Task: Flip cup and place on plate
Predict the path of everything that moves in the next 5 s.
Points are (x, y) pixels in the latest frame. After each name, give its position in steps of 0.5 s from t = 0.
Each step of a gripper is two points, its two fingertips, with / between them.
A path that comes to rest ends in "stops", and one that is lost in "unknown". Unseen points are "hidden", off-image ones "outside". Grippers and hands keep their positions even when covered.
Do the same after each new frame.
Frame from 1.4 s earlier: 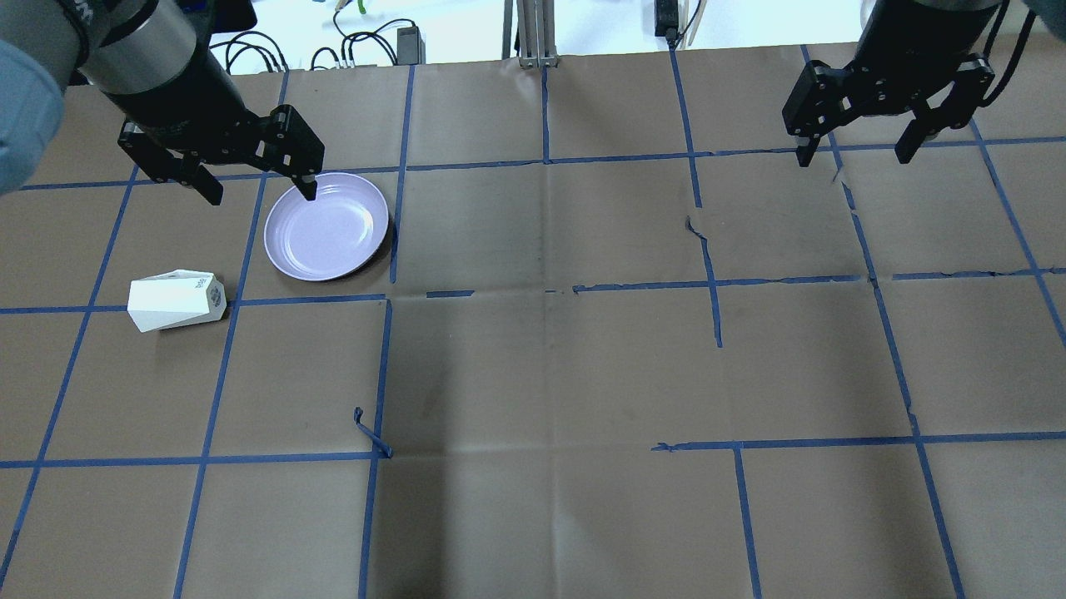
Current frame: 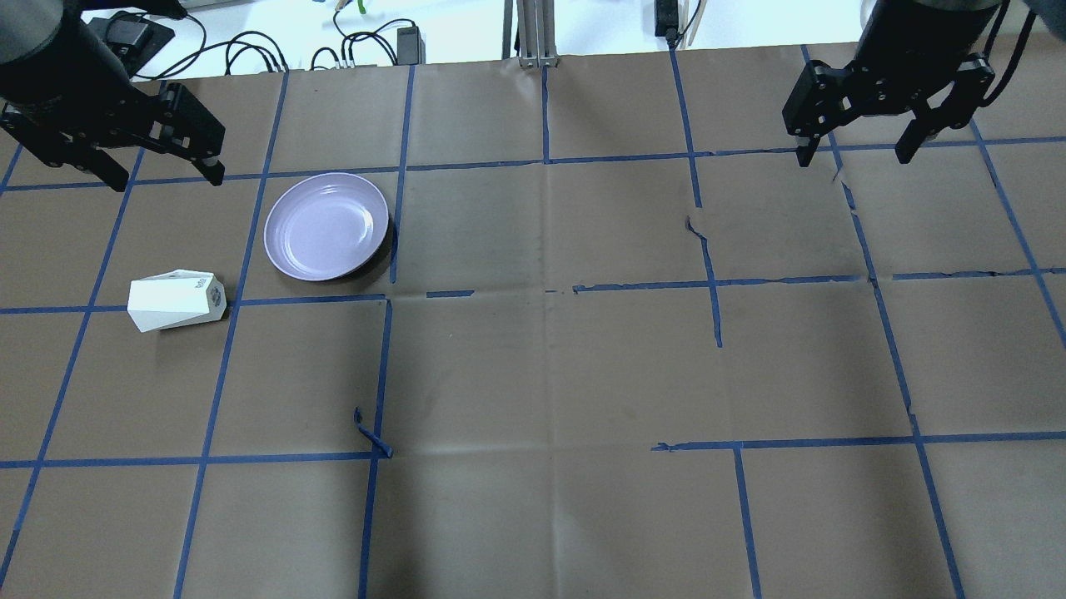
white faceted cup: (175, 301) (175, 301) (175, 301) (175, 301) (175, 301) (176, 300) (180, 296) (187, 279) (195, 245) (224, 216) (281, 207)
robot's left gripper: (84, 180)/(171, 179) outside/(14, 218) outside/(17, 247) (59, 278)/(76, 259) (102, 292)/(113, 274) (125, 298)/(133, 283) (153, 289)/(158, 277) (166, 273)/(167, 269) (157, 237)/(158, 236) (225, 194)/(227, 193) (299, 184)/(302, 184)

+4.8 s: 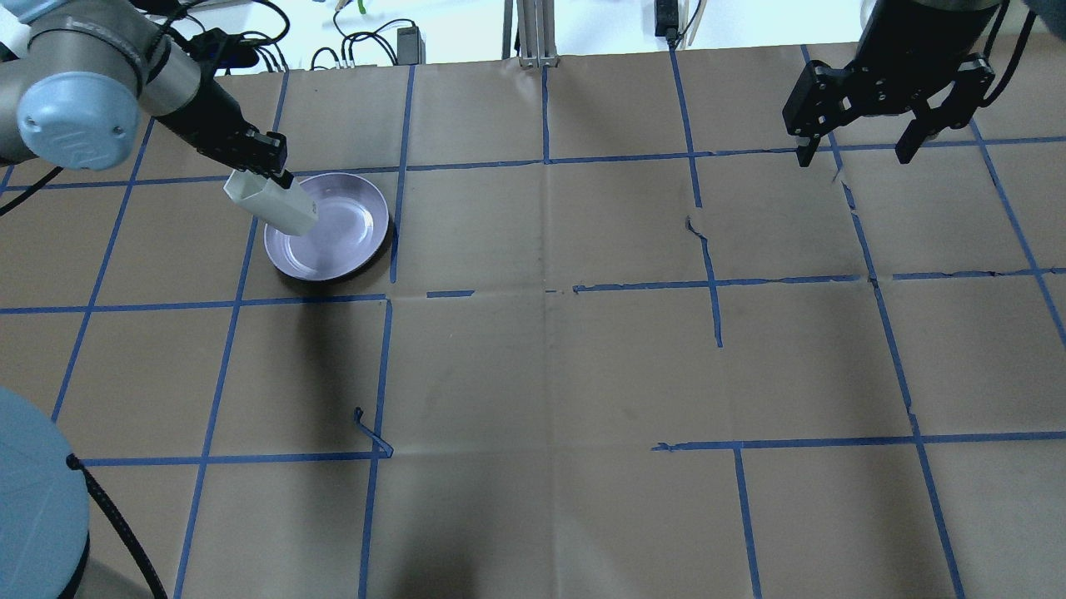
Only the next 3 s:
white faceted cup: (272, 203) (302, 216) (304, 220) stops
robot's left gripper: (283, 182)/(286, 182) (322, 202)/(325, 202) (328, 227)/(333, 228) (299, 207)/(345, 220) (265, 180)/(331, 186) (267, 183)/(347, 184) (274, 195)/(355, 198)

